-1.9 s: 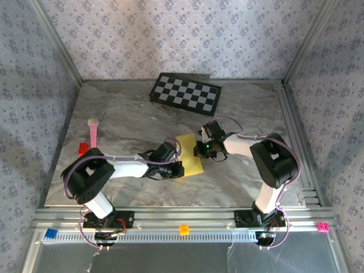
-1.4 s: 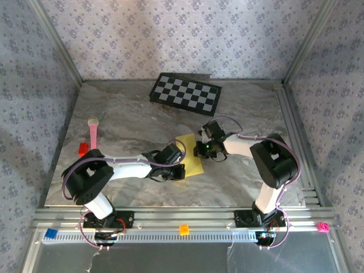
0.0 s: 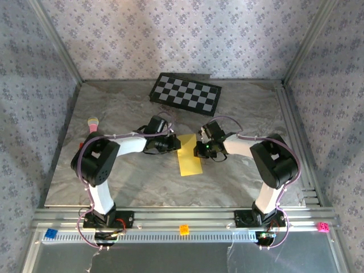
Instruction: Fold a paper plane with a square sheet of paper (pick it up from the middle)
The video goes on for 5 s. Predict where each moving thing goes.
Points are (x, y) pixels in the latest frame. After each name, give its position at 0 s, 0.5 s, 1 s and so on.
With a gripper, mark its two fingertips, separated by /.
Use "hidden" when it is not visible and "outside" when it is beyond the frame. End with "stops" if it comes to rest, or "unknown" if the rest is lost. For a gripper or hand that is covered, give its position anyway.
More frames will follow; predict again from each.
robot's left gripper: (180, 148)/(181, 148) (179, 150)/(180, 150) (179, 145)/(180, 145) (179, 143)/(179, 142) (178, 140)/(178, 140) (175, 138)/(176, 138) (174, 136)/(174, 136) (183, 143)/(183, 142) (175, 141)/(175, 140) (176, 138)/(176, 137) (179, 138)/(180, 137)

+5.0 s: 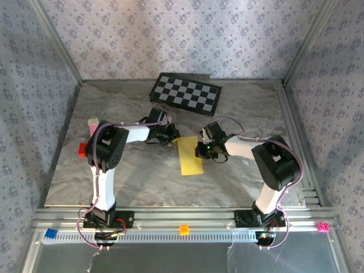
robot's left gripper: (179, 138)/(180, 137) (177, 135)/(178, 134) (187, 148)/(188, 148) (186, 169)/(187, 168) (183, 174)/(184, 174) (177, 147)/(178, 147) (186, 140)/(187, 139) (184, 146)/(184, 146) stops
robot's right gripper: (197, 155)/(197, 155) (197, 155)/(197, 155) (198, 155)/(198, 155) (199, 155)/(199, 155) (199, 155)/(199, 155) (199, 152)/(205, 153) (209, 162)/(215, 165) (205, 168)/(212, 171) (201, 168)/(208, 171) (198, 161)/(203, 165) (198, 159)/(201, 162)

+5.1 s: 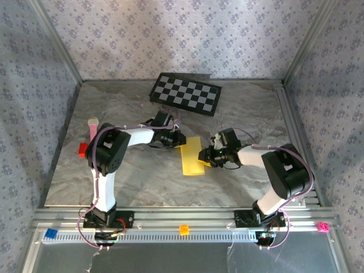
robot's left gripper: (184, 144)/(186, 143) (183, 140)/(185, 140) (179, 144)/(183, 144) (183, 148)/(188, 150) (188, 160)/(194, 166) (193, 165)/(199, 174) (194, 161)/(199, 169) (196, 164)/(197, 166) (193, 163)/(193, 163) (197, 161)/(197, 161) (202, 161)/(202, 161)
robot's right gripper: (197, 159)/(201, 162) (198, 158)/(201, 160) (197, 157)/(199, 159) (197, 159)/(198, 159) (197, 155)/(198, 155) (197, 155)/(198, 155) (197, 154)/(197, 154) (197, 154)/(197, 154) (200, 150)/(203, 152) (211, 151)/(213, 153) (212, 157)/(212, 157)

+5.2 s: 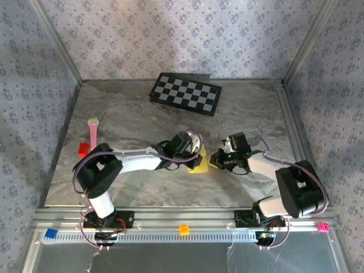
robot's left gripper: (201, 160)/(201, 160) (200, 160)/(201, 160) (195, 158)/(195, 158) (191, 156)/(191, 157) (189, 158)/(189, 158) (189, 158)/(189, 158) (189, 157)/(189, 158) stops

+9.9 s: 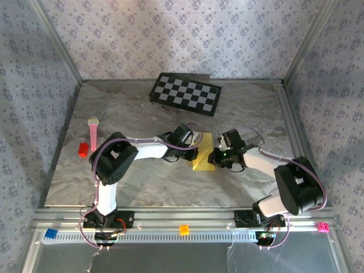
robot's right gripper: (209, 161)/(210, 162) (207, 158)/(208, 158) (205, 158)/(205, 158) (201, 153)/(201, 153) (200, 155)/(200, 155) (201, 155)/(202, 155) (207, 151)/(207, 151) (202, 150)/(202, 150) (207, 153)/(207, 153) (214, 149)/(214, 149) (207, 151)/(207, 151)

